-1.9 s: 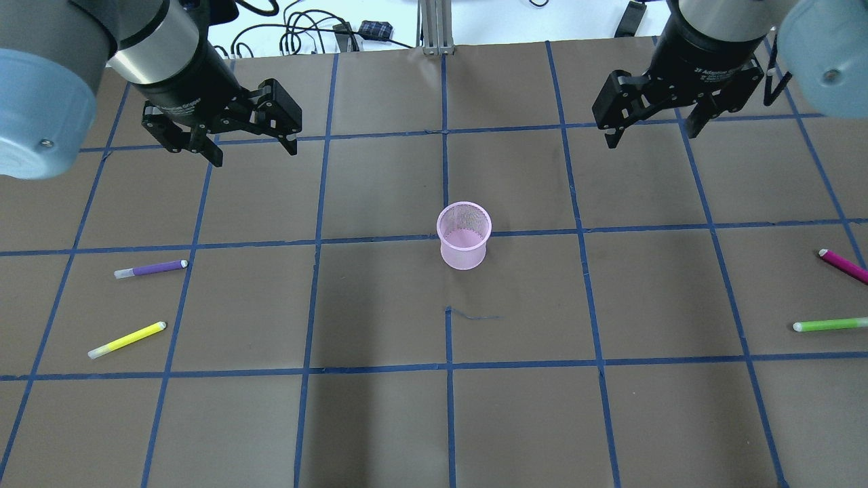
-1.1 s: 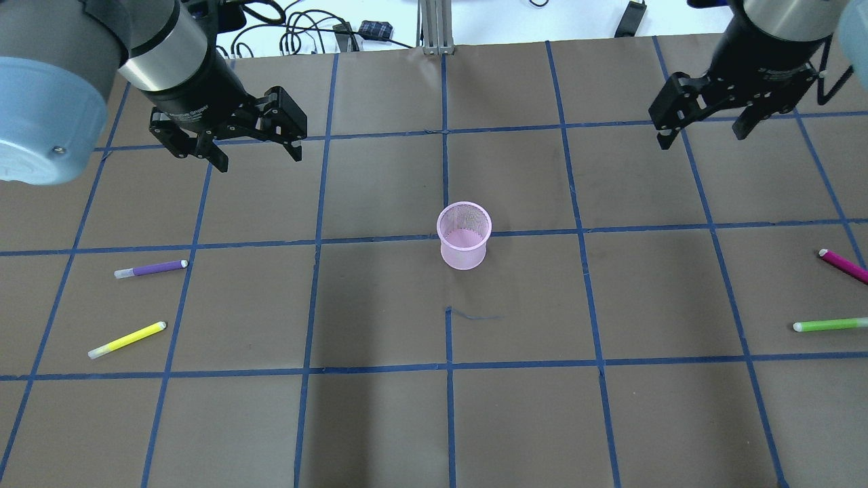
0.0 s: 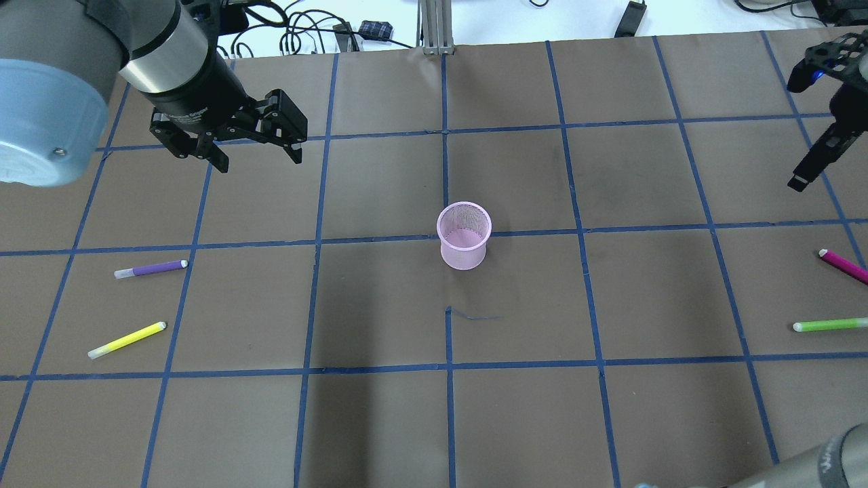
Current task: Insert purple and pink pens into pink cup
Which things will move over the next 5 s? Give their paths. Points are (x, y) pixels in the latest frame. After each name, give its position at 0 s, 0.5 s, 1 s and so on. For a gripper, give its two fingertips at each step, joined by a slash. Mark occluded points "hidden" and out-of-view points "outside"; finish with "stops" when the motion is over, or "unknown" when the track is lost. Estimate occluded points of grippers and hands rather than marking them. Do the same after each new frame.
pink pen: (849, 268) (849, 268) (849, 268) (849, 268) (849, 268) (848, 264) (787, 217) (725, 169) (610, 170) (484, 181) (466, 181)
robot's left gripper: (231, 167)/(297, 158) (232, 167)/(298, 164) (232, 187)/(278, 213) (196, 225)/(205, 267) (165, 246)/(153, 290) (166, 241)/(152, 283) (172, 243)/(168, 284) (172, 247)/(171, 288) (177, 248)/(176, 288) (178, 251)/(175, 281) (178, 262)/(177, 268)
robot's right gripper: (796, 187)/(826, 157) (842, 224)/(859, 191) (839, 257)/(853, 221) (834, 269)/(845, 235) (829, 273)/(839, 243) (831, 263)/(835, 252) (831, 237)/(834, 229) (721, 160)/(726, 152) (572, 136)/(579, 130) (463, 150)/(472, 147) (448, 147)/(456, 143)

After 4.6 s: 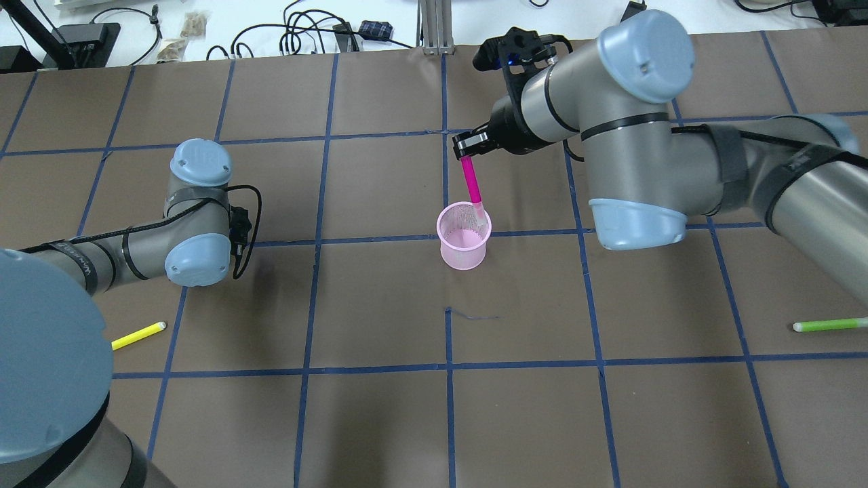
purple pen: hidden hidden hidden hidden hidden (355, 156) (393, 168) (430, 180) (468, 192) (465, 204) (461, 215)
pink pen: (471, 182) (465, 181) (460, 180) (459, 194) (459, 210) (460, 226) stops
robot's left gripper: (177, 253)/(175, 279) (178, 261)/(178, 267) (178, 253)/(178, 257) (205, 217)/(205, 222) (277, 168)/(279, 172) (352, 131)/(354, 134) (390, 125)/(393, 128) (440, 144)/(443, 147) (465, 168)/(468, 171) (459, 169)/(478, 181) (440, 156)/(481, 178)
robot's right gripper: (459, 151)/(468, 149) (448, 145)/(456, 141) (443, 150)/(452, 146) (446, 176)/(454, 172) (449, 194)/(458, 189) (449, 201)/(462, 194) (447, 188)/(492, 171) (469, 162)/(516, 149) (551, 164)/(600, 150) (592, 184)/(646, 168) (607, 181)/(666, 166)

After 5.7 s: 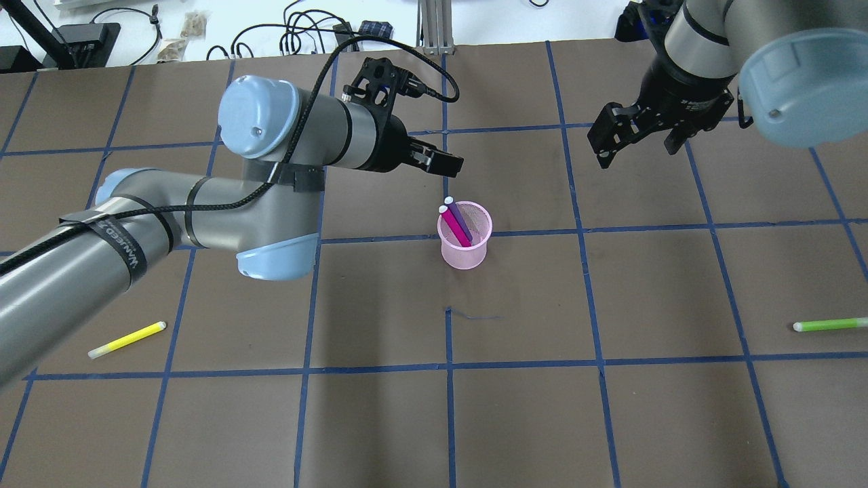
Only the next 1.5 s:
robot's left gripper: (414, 145)/(457, 163) (335, 162)/(389, 177) (219, 185)/(284, 191) (202, 172)/(270, 172)
robot's right gripper: (602, 162)/(664, 150) (578, 158)/(644, 146) (602, 160)/(671, 146) (597, 142)/(666, 132)

